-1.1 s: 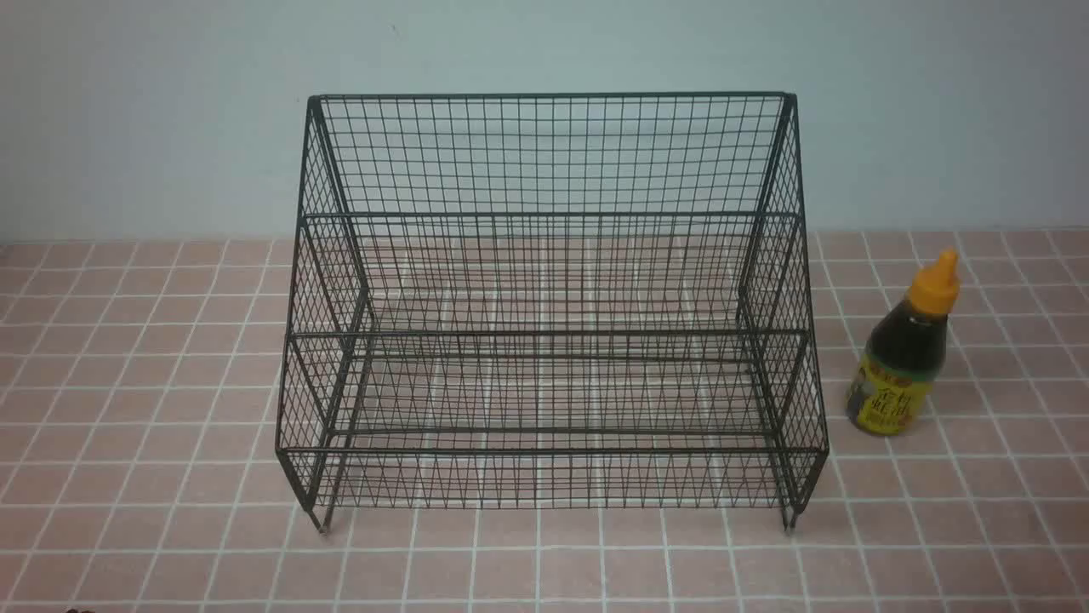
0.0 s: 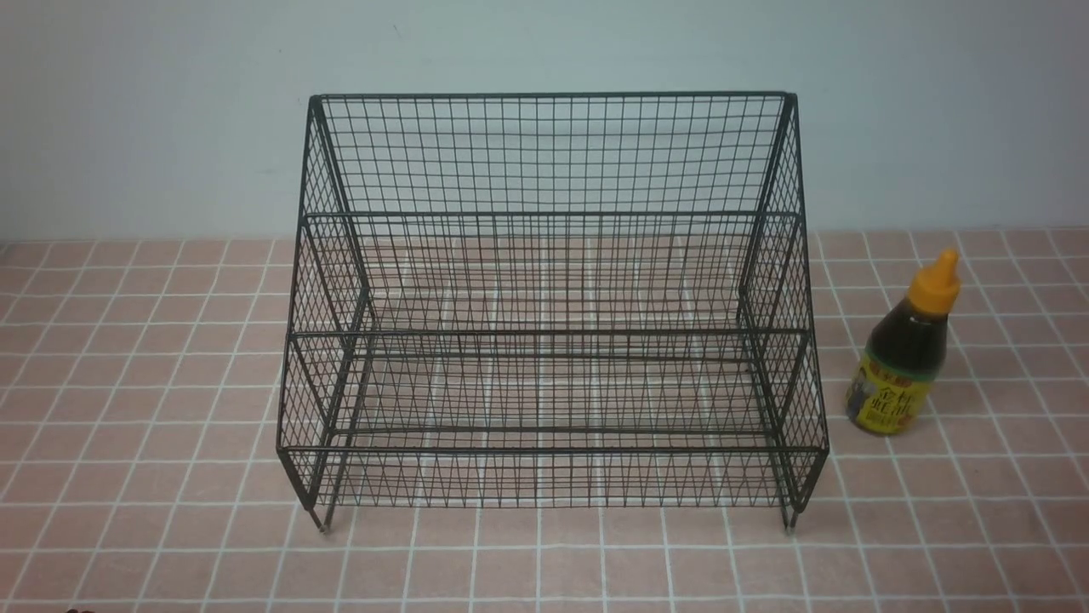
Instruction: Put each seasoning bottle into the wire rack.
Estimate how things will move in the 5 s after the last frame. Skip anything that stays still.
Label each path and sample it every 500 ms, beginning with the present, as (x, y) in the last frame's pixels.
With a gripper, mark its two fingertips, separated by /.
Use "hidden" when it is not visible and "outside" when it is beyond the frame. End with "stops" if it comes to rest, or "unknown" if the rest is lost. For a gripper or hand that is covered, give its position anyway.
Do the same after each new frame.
dark sauce bottle with orange cap and yellow label: (904, 347) (904, 347) (904, 347) (904, 347) (904, 347) (924, 320) (881, 251) (770, 167) (718, 232) (711, 280) (710, 286)
robot's right gripper: outside outside outside outside (924, 219)/(991, 218) (893, 279)/(930, 277) (995, 29)/(1046, 19) (744, 57)/(781, 44) (684, 148)/(716, 135) (672, 206)/(703, 193) (671, 205)/(702, 192)

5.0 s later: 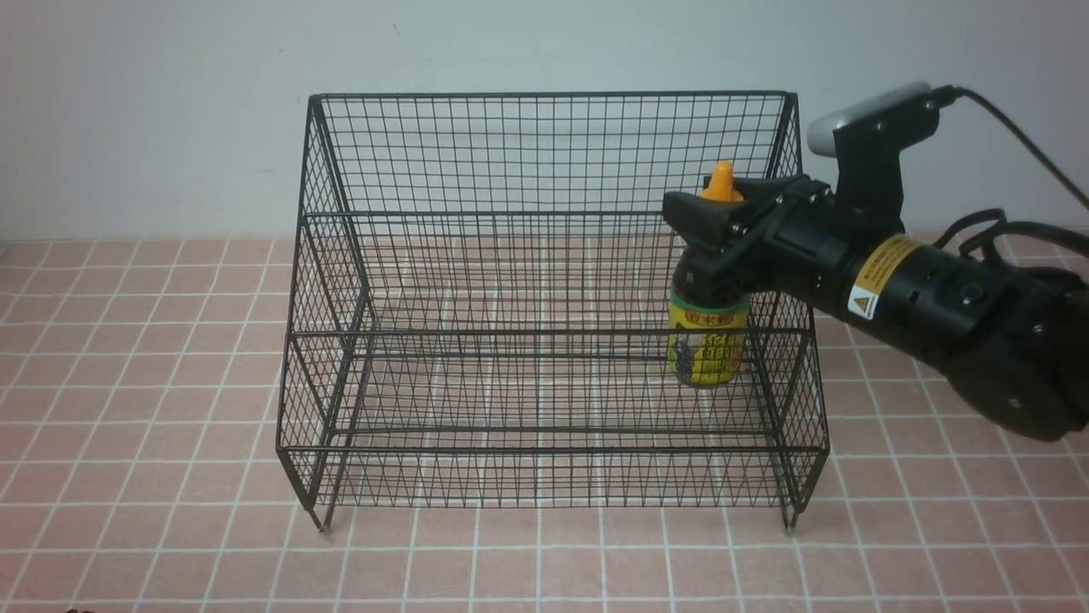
dark sauce bottle with orange cap and yellow label: (711, 283) (703, 322) stops
robot's right gripper: (671, 205)/(702, 192) (669, 200)/(701, 188) (764, 36)/(800, 23) outside outside outside outside outside outside stops

